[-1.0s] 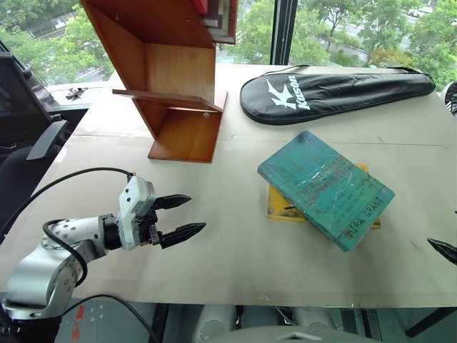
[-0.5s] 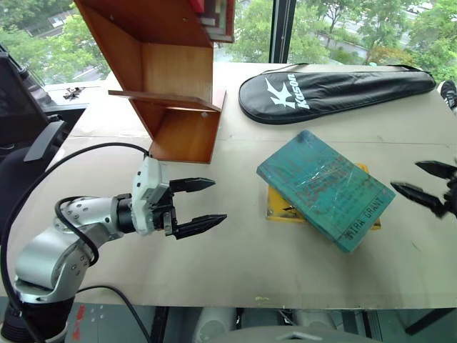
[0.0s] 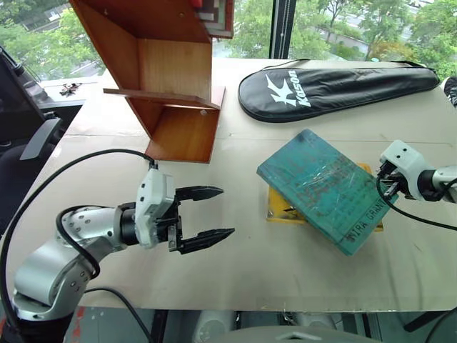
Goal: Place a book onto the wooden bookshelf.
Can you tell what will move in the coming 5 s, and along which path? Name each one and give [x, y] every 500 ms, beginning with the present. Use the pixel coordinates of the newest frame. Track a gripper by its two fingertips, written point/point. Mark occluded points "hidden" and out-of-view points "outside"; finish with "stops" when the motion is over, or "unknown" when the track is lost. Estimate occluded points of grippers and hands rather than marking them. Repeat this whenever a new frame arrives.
teal paperback book: [326, 186] [303, 198] [298, 200] [298, 200] [293, 195] [265, 171] [232, 116] [195, 71] [179, 81] [183, 88] [189, 84]
left gripper: [224, 191]/[235, 229] [218, 197]/[230, 232] [218, 204]/[231, 218] [247, 193]/[249, 196] [266, 183]/[263, 191] [238, 167]/[235, 175] [217, 111]/[210, 125] [198, 58]/[184, 82] [191, 71]/[178, 94] [199, 85]/[199, 109] [211, 94]/[226, 117]
right gripper: [359, 176]/[357, 191] [326, 179]/[325, 190] [363, 169]/[354, 189] [375, 169]/[367, 213] [361, 165]/[354, 213] [357, 166]/[347, 209] [360, 140]/[346, 183] [367, 110]/[347, 153] [367, 95]/[344, 138] [364, 88]/[340, 132] [368, 84]/[344, 128]

